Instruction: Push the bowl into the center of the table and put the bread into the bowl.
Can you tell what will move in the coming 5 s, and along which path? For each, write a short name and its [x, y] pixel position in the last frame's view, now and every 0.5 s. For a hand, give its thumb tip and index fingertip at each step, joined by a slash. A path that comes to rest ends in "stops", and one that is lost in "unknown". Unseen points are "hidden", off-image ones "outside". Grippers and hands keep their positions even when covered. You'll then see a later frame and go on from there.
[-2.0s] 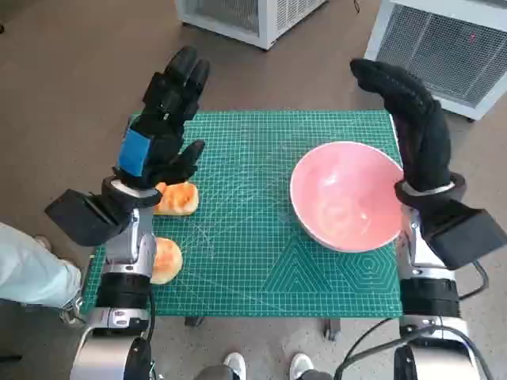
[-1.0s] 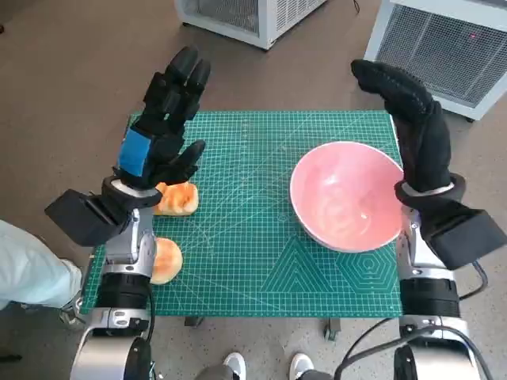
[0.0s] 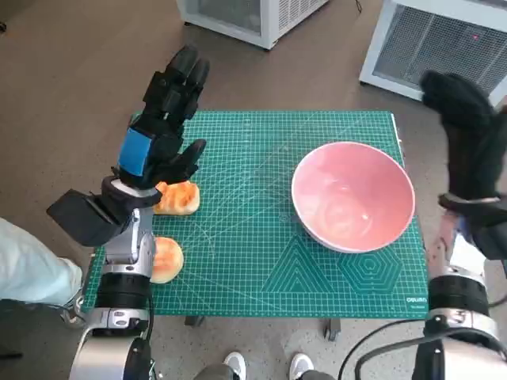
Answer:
pink bowl: [351, 197] [351, 197] [351, 197] [351, 197] [334, 190] [308, 191] [293, 191] [277, 194] [269, 195] stops
left robot hand: [203, 142]/[204, 62] [202, 143]/[203, 64] [199, 142]/[200, 62] [195, 142]/[195, 63] [181, 150]/[179, 69] [167, 158]/[159, 75] [156, 161]/[144, 77] [150, 165]/[134, 81] [151, 164]/[136, 82] [158, 157]/[145, 78] [170, 148]/[161, 68]
right robot hand: [503, 111]/[428, 77] [505, 135]/[458, 101] [498, 139]/[462, 126] [462, 151]/[429, 144] [433, 144]/[400, 137] [408, 133]/[373, 127] [390, 125]/[355, 121] [370, 121]/[335, 120] [373, 110]/[335, 106] [401, 86]/[356, 74] [425, 72]/[362, 49]

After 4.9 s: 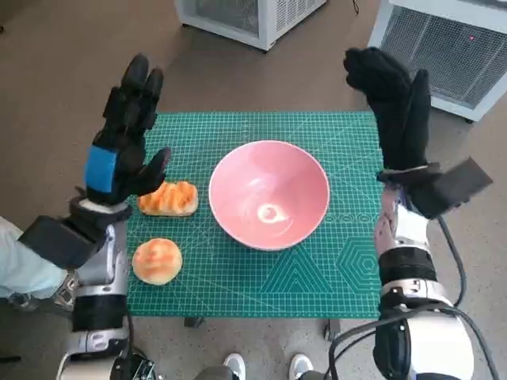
oblong ridged bread: [168, 198] [168, 198] [168, 198] [168, 198] [168, 198] [168, 198] [168, 198] [168, 198] [169, 192] [174, 189] [185, 156]
left robot hand: [167, 150]/[158, 71] [184, 141]/[180, 54] [204, 133]/[206, 32] [195, 136]/[192, 37] [167, 154]/[169, 78] [162, 188]/[170, 124] [165, 207]/[178, 149] [166, 225]/[180, 175] [171, 215]/[180, 165] [174, 211]/[191, 168] [182, 179]/[203, 132]
right robot hand: [422, 72]/[364, 51] [438, 75]/[353, 45] [452, 89]/[353, 50] [465, 87]/[362, 49] [461, 89]/[361, 50] [448, 90]/[353, 53] [442, 91]/[351, 56] [440, 92]/[349, 58] [444, 90]/[350, 57] stops

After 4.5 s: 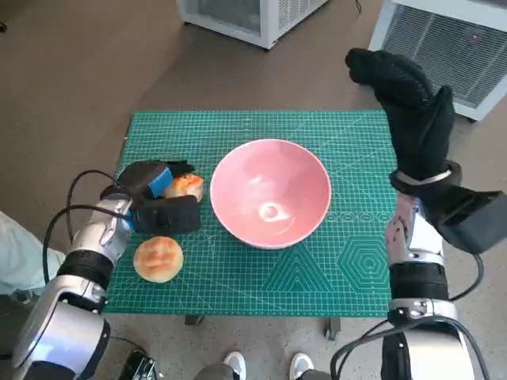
oblong ridged bread: [174, 189] [185, 156] [195, 123] [228, 129] [276, 161] [283, 179] [281, 193] [274, 212] stops
left robot hand: [174, 211]/[191, 168] [182, 179]/[203, 132] [189, 147]/[215, 97] [219, 150]/[250, 104] [263, 177]/[298, 139] [271, 195]/[304, 157] [274, 202]/[311, 154] [241, 202]/[279, 134] [171, 214]/[201, 132] [140, 255]/[169, 183] [137, 285]/[167, 217]
right robot hand: [446, 89]/[351, 55] [446, 89]/[351, 55] [447, 90]/[352, 56] [449, 93]/[354, 59] [452, 99]/[357, 63] [459, 102]/[364, 65] [461, 106]/[368, 67] [457, 109]/[363, 70] [455, 108]/[362, 70] [450, 106]/[357, 70] [443, 100]/[350, 66]

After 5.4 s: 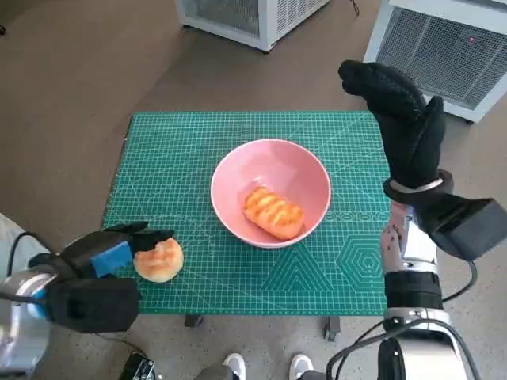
round bread bun: [158, 260] [158, 260] [162, 241] [182, 201] [201, 161] [240, 141] [282, 158] [284, 176] [280, 177] [275, 179] [280, 182]
left robot hand: [138, 295]/[172, 234] [151, 283]/[182, 230] [158, 262]/[183, 222] [177, 224]/[203, 179] [196, 187]/[224, 136] [231, 166]/[264, 117] [269, 180]/[307, 139] [272, 190]/[306, 146] [268, 177]/[296, 116] [264, 164]/[286, 86] [240, 144]/[250, 55]
right robot hand: [436, 99]/[345, 67] [436, 96]/[342, 66] [434, 96]/[340, 66] [435, 96]/[341, 66] [437, 96]/[342, 65] [439, 97]/[344, 66] [444, 103]/[349, 70] [450, 108]/[356, 72] [453, 108]/[359, 71] [456, 108]/[363, 69] [453, 99]/[359, 60]

